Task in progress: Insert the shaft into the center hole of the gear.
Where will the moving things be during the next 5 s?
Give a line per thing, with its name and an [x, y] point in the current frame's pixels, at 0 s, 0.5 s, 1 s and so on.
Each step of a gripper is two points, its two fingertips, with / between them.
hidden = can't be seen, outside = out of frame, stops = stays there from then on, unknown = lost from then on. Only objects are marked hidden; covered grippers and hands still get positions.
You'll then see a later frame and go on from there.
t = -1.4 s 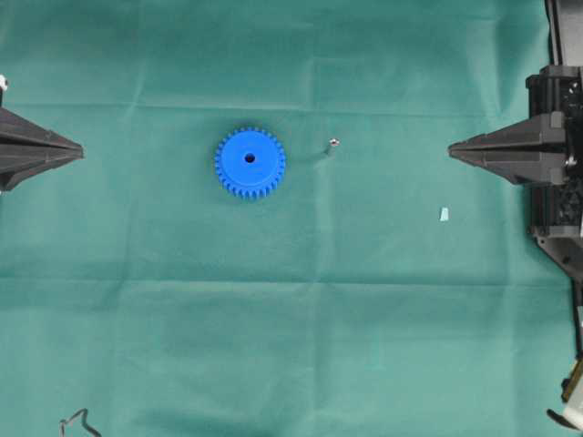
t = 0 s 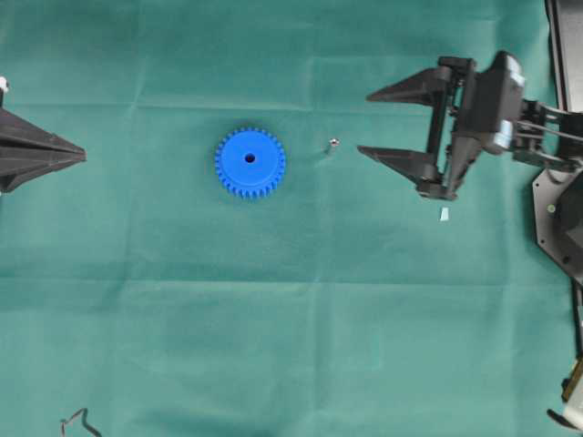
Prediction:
small metal shaft: [332, 147] [332, 147] [332, 145] [335, 140] [339, 134] [334, 130] [292, 134] [253, 139] [248, 143] [246, 148] [246, 150]
robot's right gripper: [359, 149]/[371, 92] [322, 152]/[338, 103] [320, 153]/[335, 114] [324, 146]/[327, 137] [330, 132]/[332, 123] [332, 134]/[335, 125] [277, 140]/[280, 130] [240, 144]/[242, 134] [240, 150]/[243, 141] [235, 150]/[237, 141] [235, 155]/[237, 146]

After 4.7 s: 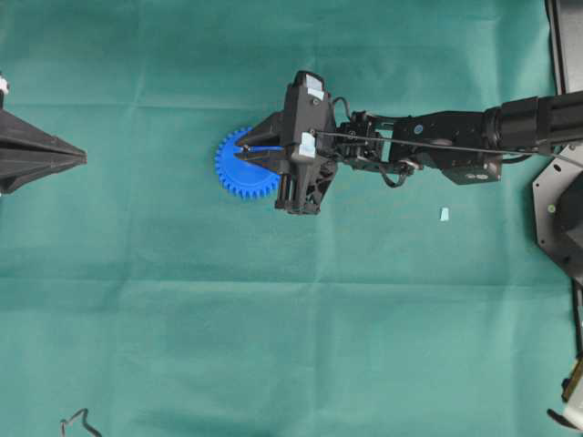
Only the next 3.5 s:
robot's right gripper: [235, 154]/[237, 145] [234, 155]/[236, 146] [235, 151]/[237, 142] [234, 159]/[237, 150] [234, 160]/[237, 151] [233, 170]/[245, 115] [279, 157]/[290, 95] [325, 153]/[335, 90]

